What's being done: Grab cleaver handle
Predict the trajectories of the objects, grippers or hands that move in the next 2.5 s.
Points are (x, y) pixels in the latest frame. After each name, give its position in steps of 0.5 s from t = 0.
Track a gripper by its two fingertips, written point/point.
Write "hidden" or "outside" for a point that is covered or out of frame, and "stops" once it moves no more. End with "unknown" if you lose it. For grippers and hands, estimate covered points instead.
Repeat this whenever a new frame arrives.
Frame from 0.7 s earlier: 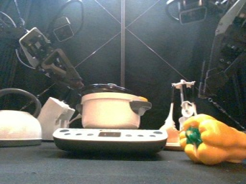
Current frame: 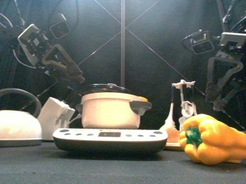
left gripper: (84, 79)/(81, 82) (84, 74)/(81, 78) (81, 78)/(78, 82) (81, 80)/(78, 83) (80, 82)/(77, 85) (79, 83)/(76, 86)
right gripper: (208, 101)/(216, 110) (202, 98)/(210, 110) (193, 93)/(200, 108) (203, 111)/(211, 122) (213, 130)/(223, 137) (219, 141)/(229, 146)

